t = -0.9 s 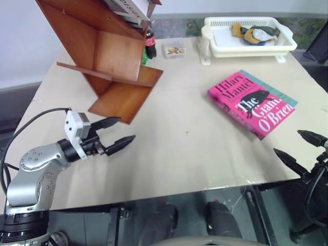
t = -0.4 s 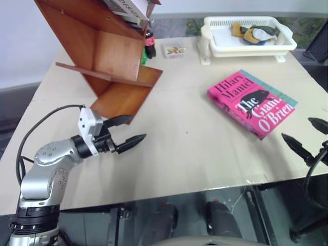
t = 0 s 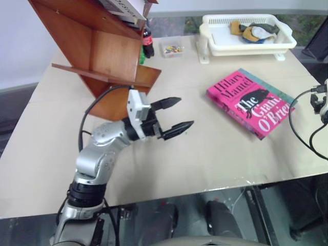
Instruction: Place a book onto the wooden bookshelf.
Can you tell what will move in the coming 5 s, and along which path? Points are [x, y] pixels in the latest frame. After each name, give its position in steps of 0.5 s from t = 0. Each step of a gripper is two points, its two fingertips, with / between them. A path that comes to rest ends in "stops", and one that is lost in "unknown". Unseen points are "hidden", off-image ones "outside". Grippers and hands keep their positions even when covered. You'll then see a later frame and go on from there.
pink hardcover book: [249, 103] [248, 102] [242, 100] [232, 97] [224, 95] [222, 94] [217, 93] [213, 93] [218, 94] stops
teal hardcover book: [253, 99] [251, 97] [246, 95] [238, 93] [233, 92] [231, 92] [227, 91] [225, 91] [230, 92] stops
left gripper: [181, 99]/[194, 121] [184, 98]/[199, 119] [186, 97]/[202, 118] [188, 96]/[204, 117] [189, 95]/[204, 116] [185, 94]/[201, 111] [180, 97]/[197, 111] [175, 108]/[191, 116] [201, 103]/[208, 103] [209, 104]/[215, 98] [207, 103]/[212, 98]
right gripper: [311, 101]/[314, 95] [298, 101]/[301, 98] [284, 105]/[286, 103] [266, 111]/[268, 109] [246, 119]/[249, 117] [239, 122]/[242, 120] [231, 120]/[233, 118] [218, 133]/[224, 130] [220, 134]/[239, 119] [224, 134]/[248, 117] [227, 134]/[251, 119]

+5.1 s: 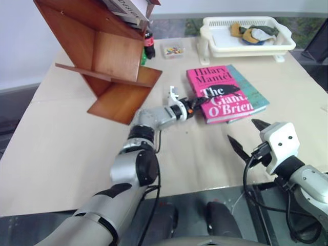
pink hardcover book: [219, 94] [216, 79] [207, 69] [161, 66] [114, 62] [97, 66] [83, 70] [85, 70] [97, 65] [96, 66] [94, 68]
teal hardcover book: [231, 92] [231, 92] [230, 92] [229, 92] [228, 92] [226, 91] [222, 91] [224, 91] [231, 92] stops
left gripper: [207, 103]/[211, 98] [193, 88]/[195, 88] [171, 71]/[171, 78] [128, 61]/[128, 70] [85, 51]/[85, 63] [59, 53]/[65, 71] [26, 61]/[45, 89] [138, 120]/[140, 124] [163, 71]/[168, 71] [162, 83]/[167, 84] [161, 94]/[166, 96]
right gripper: [227, 135]/[251, 119] [229, 133]/[252, 115] [223, 129]/[245, 106] [215, 124]/[234, 98] [207, 119]/[223, 89] [199, 119]/[212, 87] [199, 119]/[211, 89] [203, 122]/[215, 93] [206, 122]/[221, 93] [206, 123]/[222, 95] [206, 124]/[222, 97]

